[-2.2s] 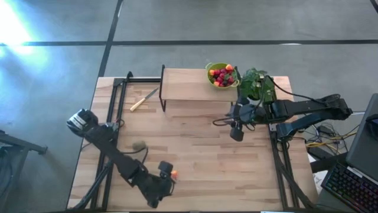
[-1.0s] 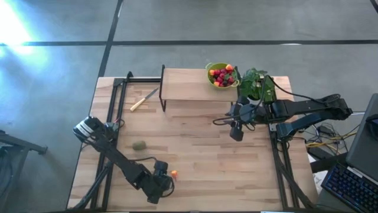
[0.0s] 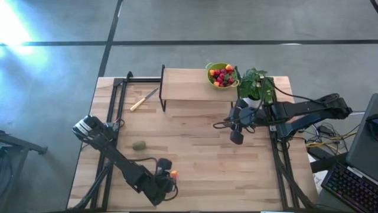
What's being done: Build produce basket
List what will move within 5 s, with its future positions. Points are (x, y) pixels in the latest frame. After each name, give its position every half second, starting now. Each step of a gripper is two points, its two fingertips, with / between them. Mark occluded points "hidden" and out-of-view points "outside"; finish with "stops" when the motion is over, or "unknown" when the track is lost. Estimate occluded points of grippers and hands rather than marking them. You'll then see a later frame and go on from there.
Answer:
robot's left gripper: (172, 179)/(171, 183) (170, 180)/(169, 181) (164, 174)/(165, 182) (159, 178)/(162, 186) (159, 183)/(162, 191) (160, 182)/(159, 191) (160, 173)/(156, 180) (165, 175)/(160, 181) (167, 179)/(161, 184) (166, 181)/(163, 185) (170, 174)/(168, 178)
robot's right gripper: (223, 124)/(224, 121) (223, 130)/(224, 127) (223, 131)/(223, 126) (223, 132)/(224, 125) (223, 132)/(224, 125) (223, 131)/(223, 126) (223, 132)/(223, 125) (223, 132)/(223, 125) (223, 131)/(223, 126) (223, 131)/(223, 127) (220, 139)/(221, 134)

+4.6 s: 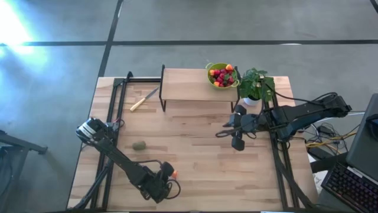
small dark berry: hidden hidden hidden (197, 128) (206, 129) (208, 131) (209, 131) (209, 132) (210, 132) (219, 116) (223, 94)
robot's left gripper: (167, 181)/(163, 185) (172, 171)/(170, 175) (182, 139)/(184, 143) (198, 123)/(201, 127) (206, 125)/(208, 129) (209, 127)/(211, 131) (209, 127)/(211, 131) (209, 127)/(211, 131) (209, 128)/(211, 133) (208, 126)/(212, 137) (207, 127)/(211, 137)
robot's right gripper: (223, 131)/(223, 127) (219, 142)/(219, 137) (215, 147)/(214, 142) (214, 139)/(214, 134) (214, 134)/(215, 128) (214, 135)/(215, 128) (208, 135)/(209, 130) (207, 131)/(207, 131) (208, 132)/(208, 132) (217, 119)/(217, 119) (221, 91)/(221, 91)

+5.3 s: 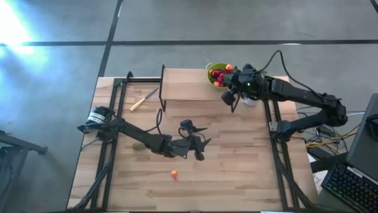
small orange-red fruit: (174, 174) (174, 174) (174, 174) (174, 174) hidden hidden hidden hidden hidden hidden (203, 151)
robot's left gripper: (207, 127)/(211, 137) (207, 127)/(211, 137) (207, 127)/(211, 137) (202, 135)/(204, 145) (184, 169)/(181, 180) (178, 171)/(172, 180) (178, 170)/(171, 177) (178, 173)/(173, 179) (178, 173)/(175, 177) (191, 159)/(189, 163) (207, 147)/(206, 151)
robot's right gripper: (225, 81)/(225, 80) (226, 76)/(226, 76) (224, 79)/(225, 77) (220, 93)/(222, 87) (221, 120)/(221, 114) (221, 121)/(221, 113) (221, 121)/(221, 113) (221, 121)/(221, 113) (221, 128)/(221, 121) (217, 154)/(216, 148) (217, 152)/(216, 146)

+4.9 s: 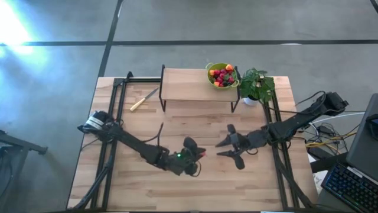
small orange-red fruit: (202, 153) (208, 144) (212, 138) (213, 137) (215, 129) (219, 110) (223, 88) (226, 73) stops
robot's left gripper: (205, 150)/(204, 154) (213, 137)/(212, 140) (214, 134)/(213, 138) (214, 133)/(213, 136) (215, 134)/(213, 141) (210, 136)/(210, 145) (204, 134)/(206, 145) (188, 127)/(192, 139) (178, 123)/(182, 135) (167, 124)/(169, 135) (147, 134)/(149, 145)
robot's right gripper: (217, 154)/(216, 147) (215, 147)/(215, 141) (215, 140)/(215, 135) (215, 137)/(215, 137) (216, 136)/(216, 136) (224, 113)/(224, 113) (228, 92)/(228, 92) (230, 76)/(230, 76) (229, 76)/(229, 75) (229, 76)/(232, 72) (227, 81)/(231, 75)

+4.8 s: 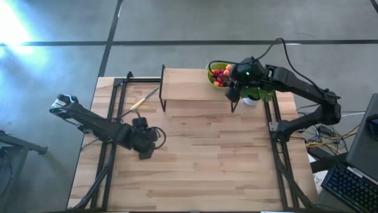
brown kiwi: hidden hidden hidden hidden hidden (168, 151) (186, 151) (201, 149) (204, 142) (208, 135) (213, 130)
robot's left gripper: (151, 132)/(152, 143) (141, 135)/(145, 146) (133, 137)/(136, 149) (138, 141)/(141, 152) (145, 146)/(147, 153) (172, 151)/(171, 160) (190, 151)/(187, 161) (208, 142)/(207, 153) (211, 132)/(213, 143) (212, 128)/(214, 139) (212, 127)/(214, 141)
robot's right gripper: (227, 81)/(230, 75) (227, 81)/(232, 74) (227, 82)/(232, 74) (227, 82)/(232, 74) (217, 104)/(219, 96) (212, 146)/(210, 139) (207, 152)/(205, 143) (208, 154)/(205, 141) (206, 150)/(204, 133) (204, 141)/(204, 128) (205, 139)/(205, 129)

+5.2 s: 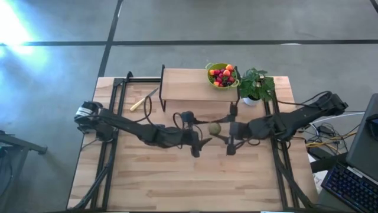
brown kiwi: (214, 128) (219, 103) (223, 82) (220, 78) stops
robot's left gripper: (209, 121)/(211, 137) (200, 120)/(204, 135) (199, 124)/(204, 140) (197, 124)/(202, 139) stops
robot's right gripper: (210, 133)/(211, 123) (218, 100)/(223, 91) (218, 84)/(222, 76) (215, 77)/(220, 71) (214, 77)/(218, 71) (213, 78)/(219, 69) (218, 73)/(223, 64) (223, 105)/(223, 105) (229, 127)/(229, 127) (235, 129)/(235, 128) (238, 129)/(238, 129)

